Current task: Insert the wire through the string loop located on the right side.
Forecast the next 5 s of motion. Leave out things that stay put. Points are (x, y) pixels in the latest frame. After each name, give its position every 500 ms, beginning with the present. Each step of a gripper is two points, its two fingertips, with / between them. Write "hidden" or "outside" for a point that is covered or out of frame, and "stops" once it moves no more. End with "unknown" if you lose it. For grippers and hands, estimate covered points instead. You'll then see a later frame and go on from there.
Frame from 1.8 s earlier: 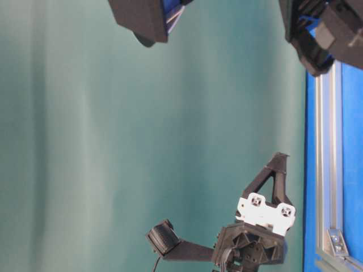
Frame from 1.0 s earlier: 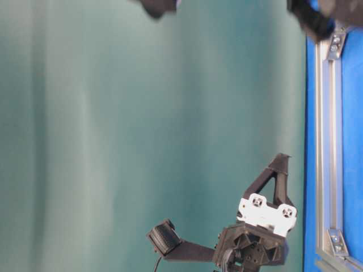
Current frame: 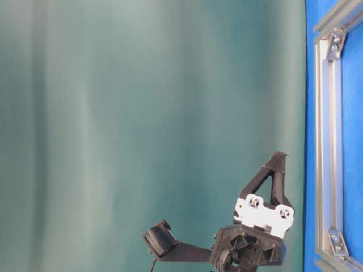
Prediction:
left gripper: (283, 153)/(283, 153) (283, 153)/(283, 153) (283, 153)/(283, 153) (283, 152)/(283, 152) (283, 152)/(283, 152) (283, 152)/(283, 152) (282, 152)/(282, 152) (282, 150)/(282, 150) (285, 148)/(285, 148) (327, 143)/(327, 143) (344, 107)/(344, 107)

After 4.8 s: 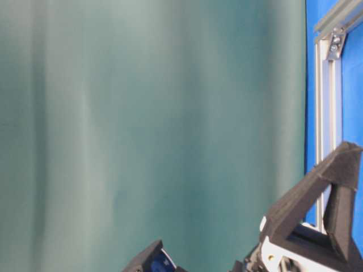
left gripper: (355, 146)/(355, 146) (329, 57)/(329, 57) (343, 0)/(343, 0) outside outside outside outside outside outside outside outside

